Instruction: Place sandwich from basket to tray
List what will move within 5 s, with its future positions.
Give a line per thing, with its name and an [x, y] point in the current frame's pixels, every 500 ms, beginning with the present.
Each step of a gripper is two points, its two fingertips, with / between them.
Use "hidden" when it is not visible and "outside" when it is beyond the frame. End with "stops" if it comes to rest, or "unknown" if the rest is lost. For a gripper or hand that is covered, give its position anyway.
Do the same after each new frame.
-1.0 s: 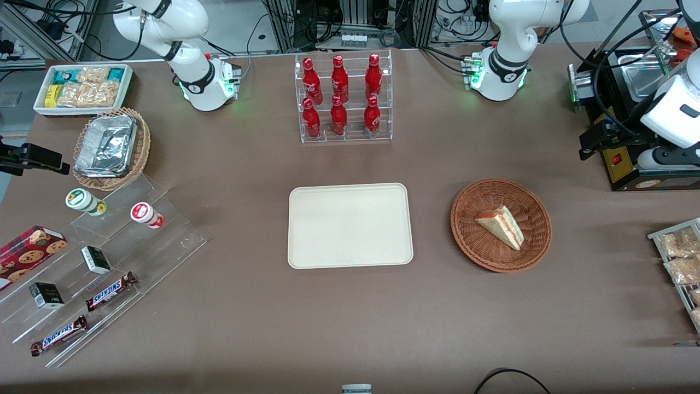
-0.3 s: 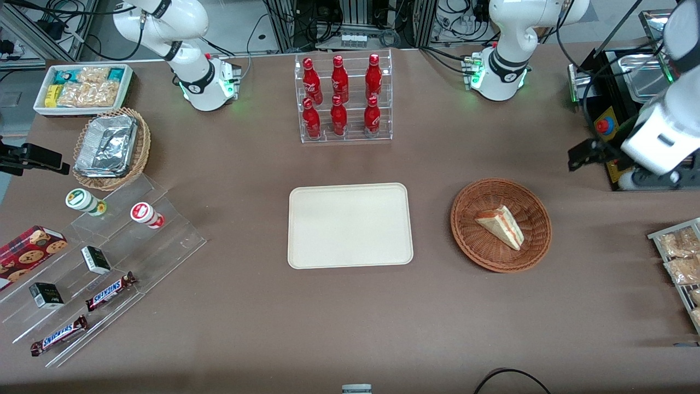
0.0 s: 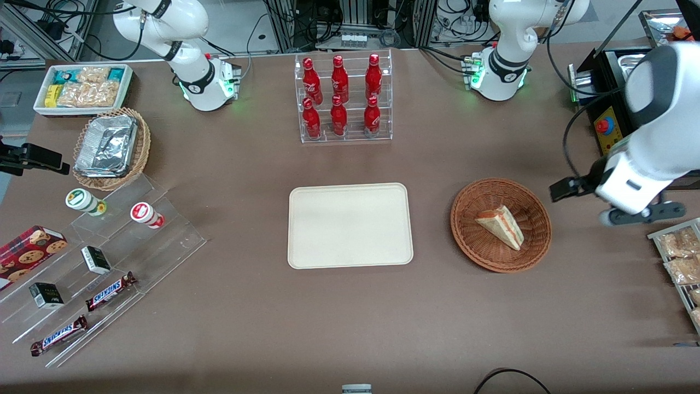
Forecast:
triangular sandwich: [501, 227] [501, 227] [501, 227] [501, 227] [501, 227] [501, 227] [501, 227] [502, 230] [495, 228] [433, 222] [375, 220]
gripper: [554, 198]/[593, 193] [525, 223]/[557, 209] [507, 230]/[534, 212] [493, 232]/[514, 213] [492, 227]/[512, 207] [492, 223]/[511, 203] [489, 227]/[506, 209] [495, 225]/[501, 218] [495, 217]/[500, 213] [425, 204]/[431, 202] [361, 205]/[367, 204]

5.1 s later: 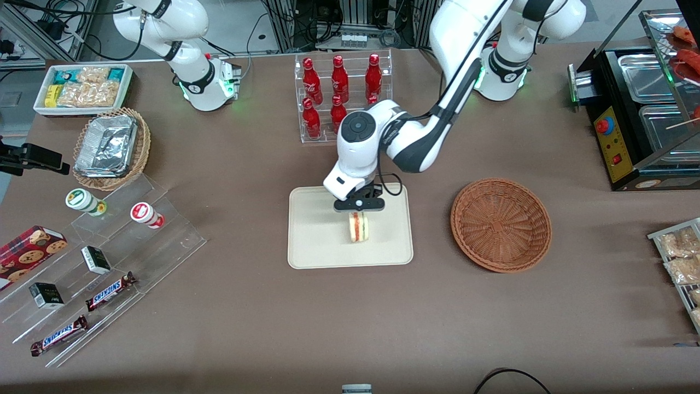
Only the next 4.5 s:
gripper: [354, 205]/[360, 205] [346, 196]/[352, 196] [344, 202]/[350, 202] [345, 205]/[351, 205] [331, 207]/[356, 208] [352, 199]/[386, 195] [442, 185]/[482, 177] [514, 165]/[558, 162] [558, 151]/[604, 153] [575, 152]/[622, 155]

